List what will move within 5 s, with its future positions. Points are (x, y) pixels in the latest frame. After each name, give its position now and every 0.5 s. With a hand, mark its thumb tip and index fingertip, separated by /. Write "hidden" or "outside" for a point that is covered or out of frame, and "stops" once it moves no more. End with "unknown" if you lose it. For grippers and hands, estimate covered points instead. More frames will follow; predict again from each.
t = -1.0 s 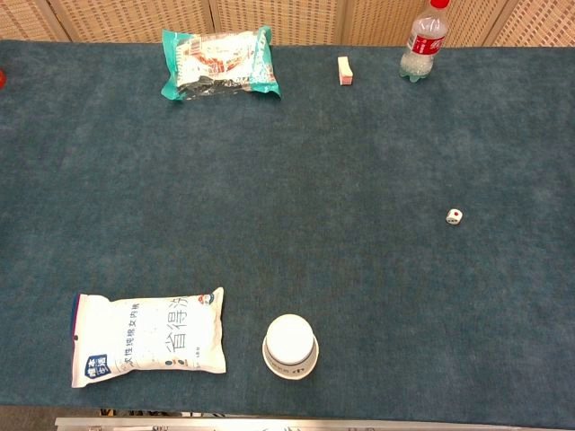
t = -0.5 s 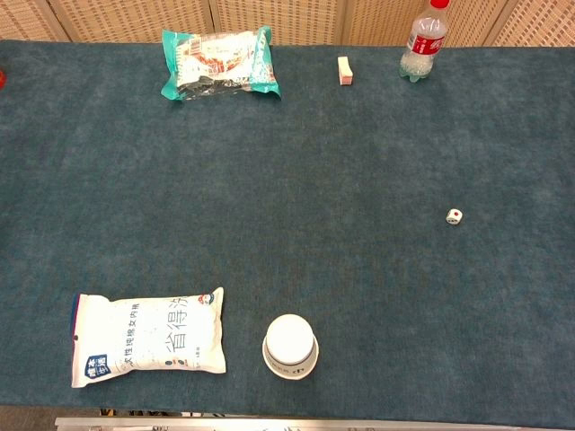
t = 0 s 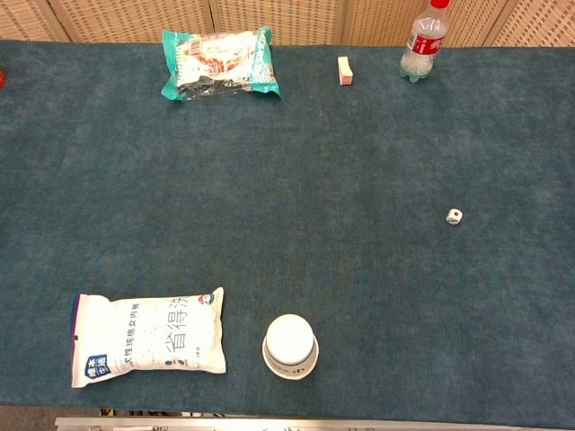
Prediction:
right robot hand: outside outside outside (572, 163)/(562, 173) (556, 181)/(522, 194) (540, 188)/(512, 205) (520, 198)/(498, 215) (506, 199)/(485, 215) (492, 202)/(472, 217) (479, 201)/(462, 217) (472, 196)/(455, 212)

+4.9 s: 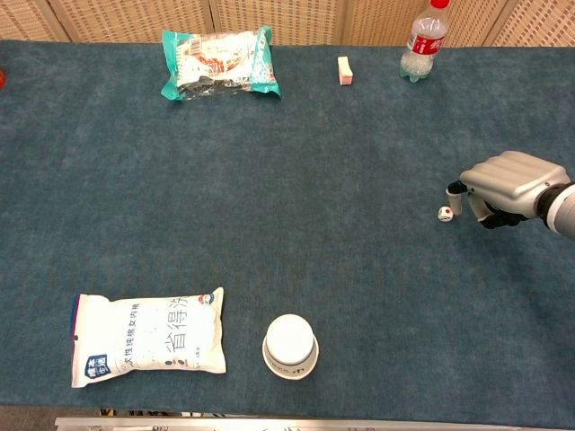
small white die: (445, 214) (439, 212) (432, 213) (431, 213) (427, 213) (422, 215) (421, 215) (420, 215) (420, 216) (424, 220) (428, 224)
right robot hand: (473, 198)/(456, 213) (464, 191)/(447, 207) (456, 189)/(438, 204) (464, 194)/(447, 209) (455, 195)/(438, 210) (447, 193)/(430, 208) (441, 186)/(426, 200) (433, 188)/(418, 202) (432, 192)/(418, 207) (437, 198)/(422, 212) (452, 190)/(433, 204)

